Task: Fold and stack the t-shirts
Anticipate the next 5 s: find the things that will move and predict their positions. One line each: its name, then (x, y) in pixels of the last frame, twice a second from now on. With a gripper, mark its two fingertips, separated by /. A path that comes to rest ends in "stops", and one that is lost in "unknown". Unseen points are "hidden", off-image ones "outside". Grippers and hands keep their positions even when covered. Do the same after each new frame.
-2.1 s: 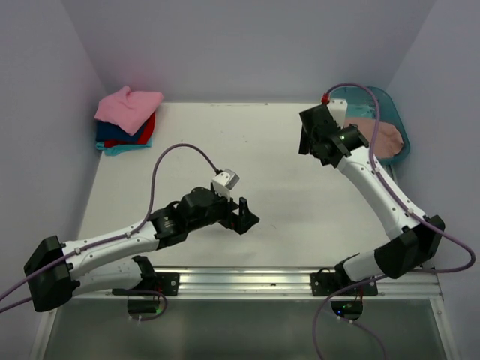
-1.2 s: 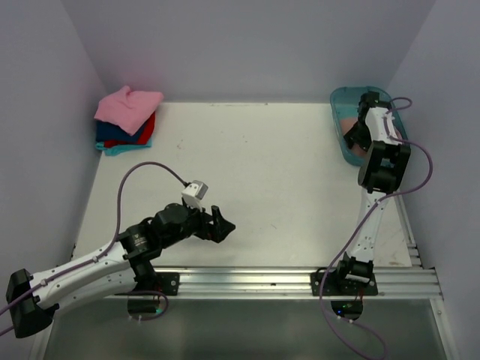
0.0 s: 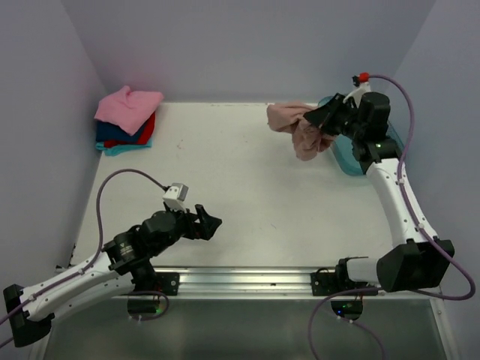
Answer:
dusty pink printed t-shirt: (301, 129) (251, 210) (251, 213) (251, 213) (251, 212) (252, 209) (245, 206) (228, 192) (228, 191) (244, 197) (258, 202)
robot's left gripper: (199, 215)/(220, 220) (198, 216)/(219, 220) (231, 237)/(250, 250) (257, 247)/(277, 263) (252, 226)/(274, 241) (256, 224)/(256, 224) (240, 178)/(240, 178) (201, 173)/(201, 173) (215, 164)/(215, 164) (226, 178)/(226, 178) (196, 162)/(218, 156)
robot's right gripper: (307, 115)/(308, 115) (257, 169)/(277, 170) (299, 165)/(299, 165) (326, 155)/(326, 155) (335, 158)/(335, 158) (331, 158)/(331, 158) (323, 160)/(323, 160) (273, 182)/(287, 182) (264, 206)/(280, 203) (266, 202)/(282, 199) (283, 192)/(305, 192)

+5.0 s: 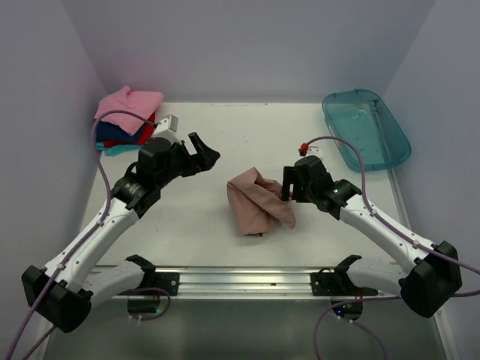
dusty pink printed t-shirt: (259, 202) (252, 205) (254, 205) (256, 204) (255, 205) (263, 206) (243, 210) (233, 211) (231, 214) (236, 216) (246, 223)
robot's left gripper: (199, 161)/(220, 156) (203, 190)/(224, 185) (250, 206)/(272, 218) (263, 204)/(277, 211) (261, 209)/(261, 209) (244, 186)/(244, 186) (224, 189)/(224, 189) (214, 188)/(214, 188) (210, 188)/(210, 188) (201, 194)/(201, 194) (170, 218)/(170, 218)
robot's right gripper: (283, 192)/(304, 192) (284, 194)/(305, 194) (322, 182)/(342, 190) (327, 188)/(337, 192) (329, 192)/(332, 193) (300, 195)/(307, 197) (256, 206)/(265, 205) (241, 214)/(249, 213) (241, 229)/(243, 229) (265, 216)/(265, 216) (311, 202)/(311, 202)

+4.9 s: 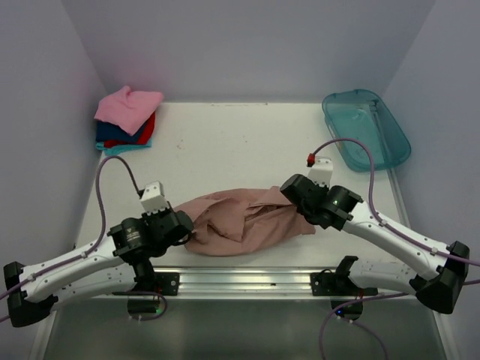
dusty pink printed t-shirt: (244, 222) (255, 229) stops
robot's left gripper: (175, 218)/(175, 218) (147, 224)/(168, 208) (233, 194)/(256, 207) (257, 199)/(270, 217) (260, 198)/(263, 203) (259, 205)/(264, 211) (261, 209)/(261, 209) (254, 195)/(254, 195) (227, 175)/(227, 175) (208, 172)/(208, 172) (205, 172)/(205, 172)
robot's right gripper: (308, 201)/(308, 201) (312, 202)/(336, 207) (299, 199)/(323, 203) (306, 193)/(329, 199) (314, 194)/(334, 200) (316, 194)/(336, 199) (316, 194)/(336, 200) (312, 196)/(330, 201) (283, 204)/(292, 204) (265, 219)/(275, 218) (270, 223)/(276, 222)

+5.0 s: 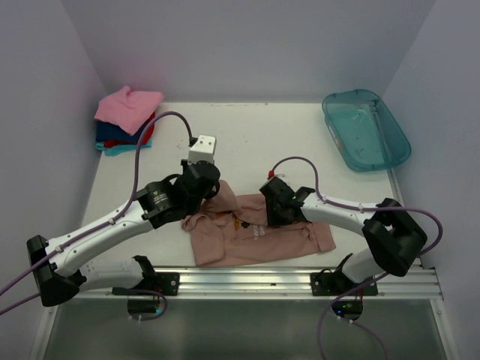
dusty pink printed t-shirt: (255, 227) (255, 227) (240, 199) (219, 175) (222, 190) (239, 208) (223, 181) (195, 171) (227, 199) (240, 201) (240, 182)
robot's left gripper: (205, 172)/(205, 172) (205, 172)/(205, 172) (160, 137)/(160, 137) outside outside (158, 78)/(158, 78) (152, 84)/(152, 84) (5, 216)/(5, 216) (174, 98)/(174, 98) (160, 115)/(160, 115) (163, 84)/(166, 84)
robot's right gripper: (270, 222)/(276, 222) (277, 220)/(277, 220) (311, 135)/(311, 135) (413, 95)/(413, 95) (453, 118)/(453, 118) (312, 101)/(312, 101) (316, 117)/(316, 117) (405, 156)/(405, 156) (296, 128)/(296, 128) (313, 120)/(313, 120) (323, 102)/(323, 102)

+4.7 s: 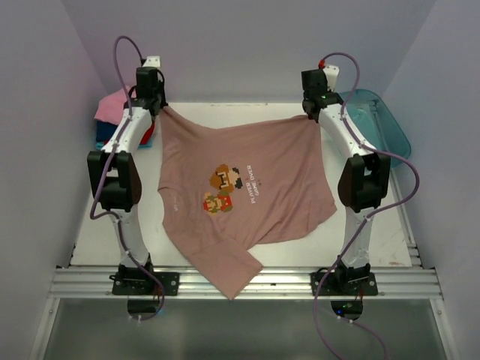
dusty pink printed t-shirt: (240, 187) (240, 178) (240, 174) (240, 174) (240, 174) (233, 169) (227, 165) stops
robot's left gripper: (158, 99)/(158, 99) (154, 79)/(178, 77) (189, 132)/(191, 132) (189, 163)/(189, 163) (186, 180)/(186, 180) (164, 164)/(164, 164) (163, 156)/(181, 151) (169, 190)/(187, 185) (169, 189)/(187, 184) (169, 192)/(187, 187) (167, 193)/(185, 188)
robot's right gripper: (320, 109)/(320, 109) (310, 100)/(333, 106) (310, 137)/(310, 137) (302, 157)/(302, 157) (300, 160)/(300, 160) (304, 164)/(304, 164) (297, 174)/(306, 175) (296, 188)/(300, 188) (296, 189)/(299, 190) (297, 193)/(297, 193) (304, 195)/(304, 195)

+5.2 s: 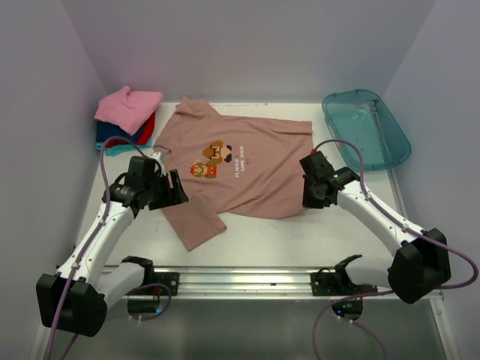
robot's left gripper: (170, 203)/(187, 199) (176, 221)/(192, 217) (184, 247)/(198, 246) (183, 242)/(194, 240) (186, 247)/(191, 247) (191, 241)/(191, 241) (182, 219)/(182, 219) (165, 190)/(165, 190) (165, 197)/(165, 197) (165, 201)/(165, 201) (166, 202)/(166, 202)
robot's right gripper: (308, 206)/(308, 206) (311, 213)/(324, 215) (304, 208)/(317, 209) (300, 205)/(311, 206) (301, 208)/(310, 208) (306, 208)/(313, 209) (307, 217)/(315, 219) (314, 218)/(320, 219) (311, 225)/(314, 226) (309, 225)/(314, 228) (311, 227)/(318, 229)

